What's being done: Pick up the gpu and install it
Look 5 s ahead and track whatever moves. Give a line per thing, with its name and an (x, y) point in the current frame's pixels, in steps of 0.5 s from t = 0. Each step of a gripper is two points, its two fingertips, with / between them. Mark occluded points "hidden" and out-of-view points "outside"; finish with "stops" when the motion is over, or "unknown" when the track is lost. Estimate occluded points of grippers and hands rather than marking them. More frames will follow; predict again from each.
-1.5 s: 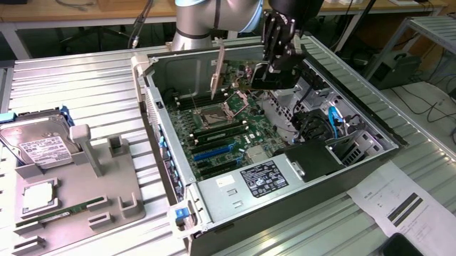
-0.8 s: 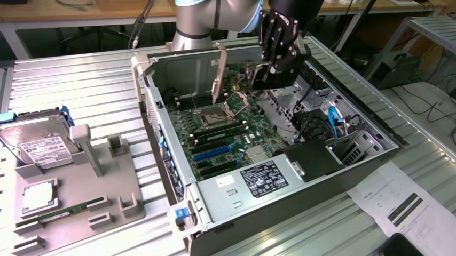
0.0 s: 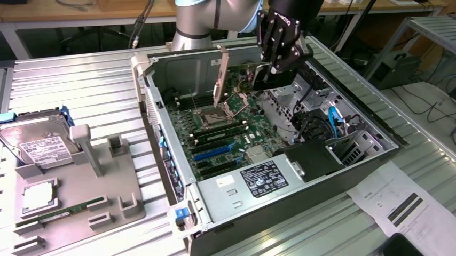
graphics card: (257, 76) (257, 76) (257, 76) (256, 77) (253, 80) (252, 82) (251, 84) (247, 87) (243, 89) (238, 92) (234, 95)
gripper: (265, 72)/(269, 78) (265, 72)/(269, 78) (265, 72)/(269, 79) (264, 73)/(269, 79) (262, 77)/(266, 83) (259, 80)/(263, 86) (258, 80)/(262, 86) (256, 80)/(261, 86) (251, 84)/(255, 90) (242, 88)/(246, 94) (241, 89)/(245, 95)

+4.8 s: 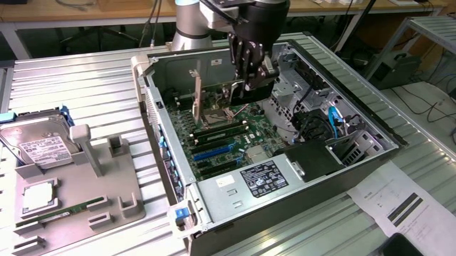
graphics card: (235, 94) (233, 97) (231, 99) (229, 102) (228, 105) (227, 109) (225, 112) (224, 116) (222, 120) (220, 124) (219, 127)
gripper: (241, 88)/(245, 94) (238, 91)/(242, 97) (238, 92)/(241, 98) (235, 95)/(239, 101) (232, 98)/(236, 105) (232, 105)/(235, 112) (230, 108)/(234, 115) (229, 111)/(233, 118) (227, 115)/(230, 121) (226, 119)/(229, 125) (223, 123)/(227, 129)

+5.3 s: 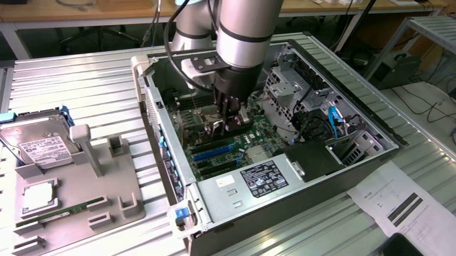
graphics card: (218, 129) (218, 132) (217, 135) (217, 136) (216, 138) (215, 139) (215, 140) stops
gripper: (223, 125)/(226, 131) (222, 128)/(225, 134) (222, 131)/(225, 138) (221, 134)/(224, 140) (219, 134)/(222, 141) (218, 136)/(221, 142) stops

